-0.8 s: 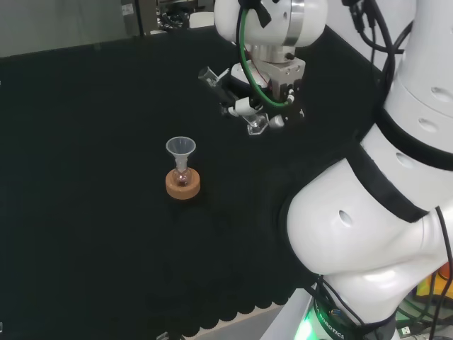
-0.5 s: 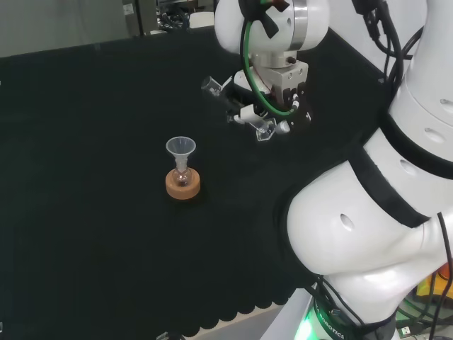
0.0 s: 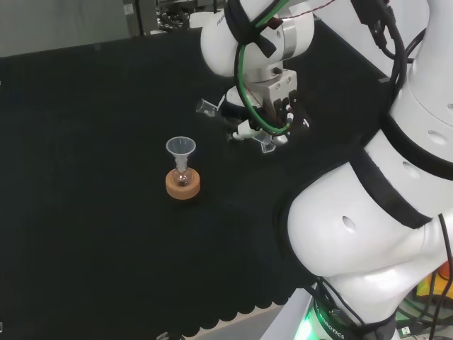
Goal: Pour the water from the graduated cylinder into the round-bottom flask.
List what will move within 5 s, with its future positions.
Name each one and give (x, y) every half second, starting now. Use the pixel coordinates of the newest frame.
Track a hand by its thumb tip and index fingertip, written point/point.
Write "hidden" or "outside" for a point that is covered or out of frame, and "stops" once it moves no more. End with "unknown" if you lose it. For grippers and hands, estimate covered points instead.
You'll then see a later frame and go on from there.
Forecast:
clear graduated cylinder: (234, 125) (234, 134) (233, 138) (232, 135) (235, 133) (234, 134) (231, 134) (229, 134) (228, 133) stops
robot hand: (233, 136)/(222, 113) (233, 146)/(220, 125) (232, 150)/(218, 131) (231, 147)/(217, 129) (233, 145)/(219, 128) (231, 146)/(217, 129) (229, 147)/(214, 130) (228, 146)/(212, 131) (229, 145)/(210, 131) stops

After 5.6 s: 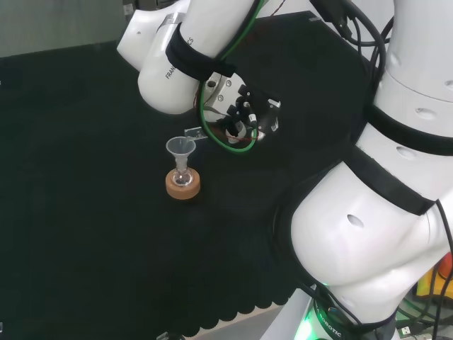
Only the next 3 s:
robot hand: (231, 142)/(212, 129) (233, 141)/(212, 127) (232, 141)/(212, 127) (230, 141)/(210, 127) (229, 140)/(209, 126) (230, 137)/(213, 122) (233, 136)/(216, 120)

